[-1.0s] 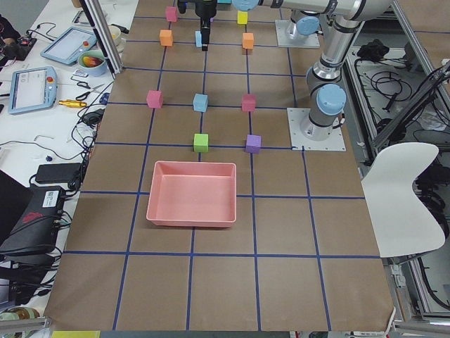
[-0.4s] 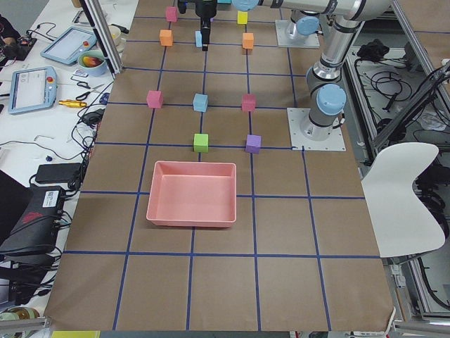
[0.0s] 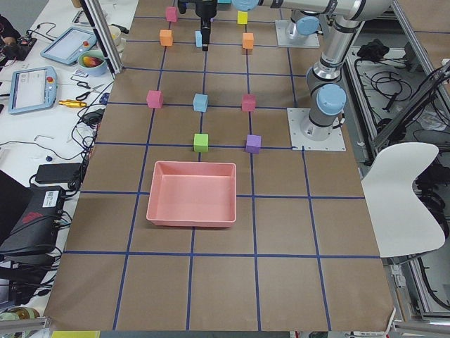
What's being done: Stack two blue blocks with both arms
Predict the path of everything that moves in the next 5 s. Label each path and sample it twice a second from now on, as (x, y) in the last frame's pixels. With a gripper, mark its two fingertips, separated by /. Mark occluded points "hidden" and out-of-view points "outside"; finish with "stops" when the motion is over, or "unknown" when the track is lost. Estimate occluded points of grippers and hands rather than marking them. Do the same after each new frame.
light blue block: (202, 39) (202, 39) (202, 39) (202, 39) (202, 39) (202, 39) (201, 38) (200, 37) (192, 36) (184, 46) (183, 54)
left gripper: (202, 42)/(202, 36) (202, 42)/(202, 36) (202, 42)/(202, 36) (202, 42)/(202, 36) (202, 42)/(202, 36) (202, 41)/(202, 36) (201, 41)/(201, 35) (200, 40)/(201, 35) (192, 39)/(193, 34) (184, 48)/(184, 43) (183, 57)/(184, 51)
right gripper: (205, 51)/(205, 42) (205, 51)/(205, 42) (205, 51)/(206, 42) (205, 51)/(206, 42) (205, 51)/(206, 42) (205, 52)/(206, 42) (205, 52)/(206, 43) (205, 53)/(206, 44) (203, 64)/(203, 55) (198, 88)/(199, 79) (198, 97)/(199, 88)

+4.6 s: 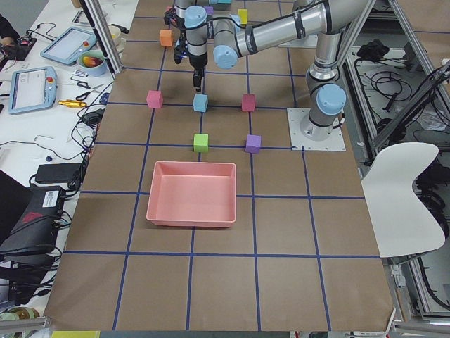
light blue block: (183, 46) (183, 55) (183, 63) (184, 68) stops
light blue block: (200, 103) (200, 103) (200, 103) (200, 104) (200, 104) (197, 102) (189, 89) (186, 75) (185, 62) (184, 58) (183, 58)
left gripper: (183, 49)/(184, 44) (183, 58)/(184, 52) (183, 66)/(184, 60) (183, 71)/(184, 64) (183, 71)/(184, 63) (181, 66)/(182, 58) outside outside outside outside outside
right gripper: (198, 91)/(198, 81) (198, 98)/(199, 88) (198, 106)/(199, 96) (199, 109)/(200, 99) (199, 108)/(200, 100) (197, 105)/(198, 98) (190, 91)/(191, 85) (186, 77)/(187, 71) (185, 63)/(185, 58) (184, 60)/(184, 54) (184, 61)/(184, 53)

